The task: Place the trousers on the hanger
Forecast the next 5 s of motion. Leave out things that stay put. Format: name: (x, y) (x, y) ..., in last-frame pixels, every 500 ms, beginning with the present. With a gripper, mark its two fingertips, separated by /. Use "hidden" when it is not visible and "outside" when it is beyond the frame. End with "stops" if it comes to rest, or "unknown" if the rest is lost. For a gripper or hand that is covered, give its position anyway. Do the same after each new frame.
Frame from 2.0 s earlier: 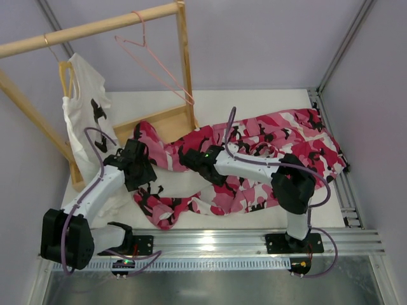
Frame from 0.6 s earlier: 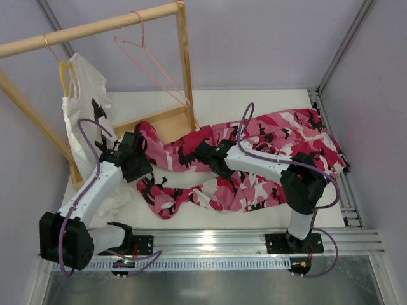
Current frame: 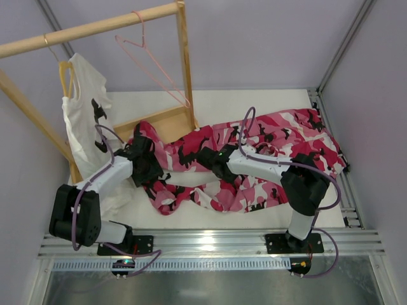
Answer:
pink camouflage trousers: (245, 163) (245, 163) (241, 163) (238, 163) stops
white printed T-shirt on yellow hanger: (92, 135) (92, 135) (92, 135) (91, 135) (90, 133) (90, 133) (91, 135) (90, 135) (89, 135) (83, 132) (84, 135)
robot's left gripper: (147, 184)/(160, 176) (145, 174)/(145, 174) (125, 171)/(125, 171) (114, 173)/(114, 173) (104, 173)/(112, 170) (135, 155)/(148, 150) (159, 162)/(173, 158) (152, 157)/(167, 153) (129, 157)/(144, 148) (131, 159)/(140, 151) (130, 139)/(130, 139)
robot's right gripper: (231, 176)/(231, 176) (233, 172)/(233, 172) (235, 165)/(235, 165) (231, 161)/(231, 161) (220, 153)/(231, 158) (224, 153)/(240, 159) (263, 150)/(276, 161) (249, 176)/(263, 182) (249, 171)/(264, 176) (241, 159)/(255, 162) (241, 158)/(256, 161)

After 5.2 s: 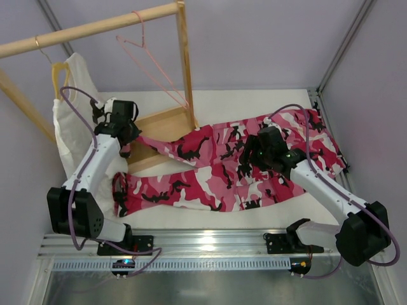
robot's left gripper: (133, 135)/(133, 135) (159, 163)/(162, 162) (147, 147)/(160, 143) (136, 157)/(147, 151) (154, 157)/(155, 157) (155, 159)/(156, 158) (144, 156)/(157, 150) (138, 159)/(153, 147) (143, 160)/(154, 143) (144, 160)/(152, 142) (151, 154)/(153, 148)
robot's right gripper: (241, 157)/(256, 161) (240, 145)/(254, 150) (224, 147)/(237, 150) (175, 150)/(186, 149) (163, 144)/(174, 144) (163, 150)/(169, 149) (183, 161)/(183, 161) (189, 167)/(189, 167) stops

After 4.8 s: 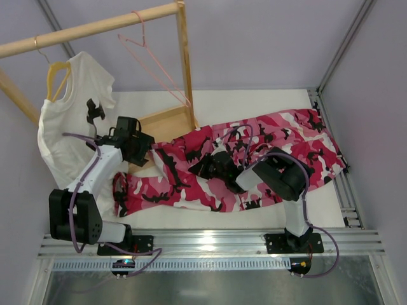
robot's left gripper: (147, 159)/(153, 144) (147, 147)/(147, 147) (132, 135)/(132, 135) (136, 134)/(136, 134) (138, 129)/(138, 129) (139, 130)/(139, 130) (139, 129)/(139, 129) (139, 130)/(139, 130) (138, 131)/(138, 131) stops
robot's right gripper: (190, 169)/(190, 169) (193, 167)/(196, 168) (234, 126)/(248, 136) (300, 84)/(310, 97) (314, 94)/(321, 104) (307, 101)/(312, 111) (307, 105)/(311, 115) (288, 115)/(295, 123) (291, 106)/(299, 114) (300, 111)/(306, 119) (305, 115)/(308, 119)

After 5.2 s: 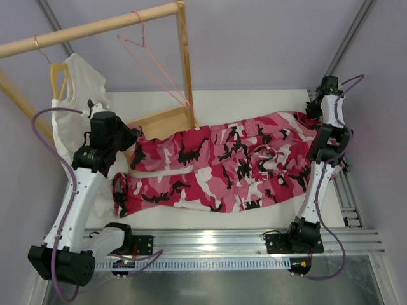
pink camouflage trousers: (232, 163) (232, 162) (237, 153) (237, 147) (236, 147) (234, 145) (234, 144) (234, 145) (236, 153) stops
white printed T-shirt on yellow hanger: (85, 135) (85, 135) (85, 135) (85, 135) (85, 135) (85, 135) (85, 135) (85, 135) (91, 130) (95, 123) (99, 107)
robot's left gripper: (136, 133)/(136, 133) (134, 136)/(134, 136) (121, 130)/(121, 130) (117, 127)/(117, 127) (104, 120)/(104, 120) (91, 118)/(91, 118) (75, 115)/(75, 115) (80, 115)/(80, 115) (103, 133)/(103, 133) (113, 128)/(113, 128) (112, 126)/(112, 126)
robot's right gripper: (306, 117)/(308, 118) (303, 108)/(303, 108) (320, 75)/(320, 75) (335, 75)/(335, 75) (329, 82)/(329, 82) (336, 81)/(336, 81) (337, 78)/(337, 79) (336, 79)/(336, 79) (323, 90)/(323, 90) (290, 94)/(290, 94) (295, 90)/(301, 95)

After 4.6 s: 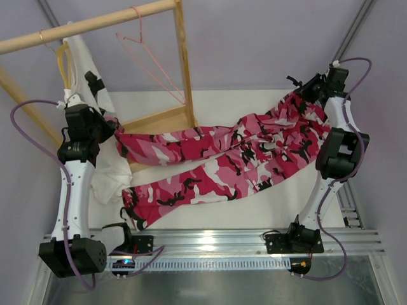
white printed T-shirt on yellow hanger: (95, 121) (100, 102) (96, 105) (98, 106) (101, 107) stops
robot's left gripper: (112, 126)/(112, 126) (113, 126)/(113, 126) (135, 132)/(137, 131) (122, 145)/(138, 137) (126, 174)/(142, 167) (147, 193)/(160, 187) (143, 194)/(156, 187) (147, 197)/(161, 192) (161, 217)/(175, 214) (166, 227)/(181, 226) (167, 229)/(170, 229)
robot's right gripper: (294, 92)/(294, 93) (295, 93)/(302, 100) (285, 99)/(294, 108) (264, 125)/(274, 133) (287, 150)/(294, 158) (287, 170)/(292, 175) (298, 166)/(300, 169) (285, 151)/(288, 154) (276, 158)/(279, 162) stops

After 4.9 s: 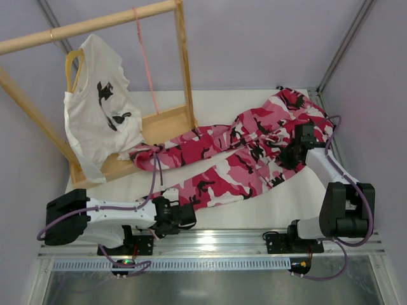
pink wire hanger: (146, 61) (147, 61) (148, 61) (148, 61) (148, 61) (147, 61) (145, 62) (144, 60) (145, 54) (143, 48) (143, 48)
robot's left gripper: (166, 229)/(172, 229) (167, 228)/(167, 228) (165, 232)/(165, 232) (162, 234)/(172, 236) (169, 196)/(179, 195) (168, 196)/(176, 195) (168, 186)/(176, 186) (164, 162)/(178, 159) (145, 142)/(164, 136) (146, 137)/(164, 133) (147, 147)/(162, 145)
robot's right gripper: (276, 162)/(279, 165) (279, 165)/(282, 168) (283, 158)/(287, 161) (284, 156)/(288, 159) (245, 152)/(251, 155) (235, 165)/(241, 167) (240, 159)/(246, 161) (219, 166)/(224, 167) (256, 117)/(268, 126) (280, 89)/(292, 99) (279, 89)/(289, 97)

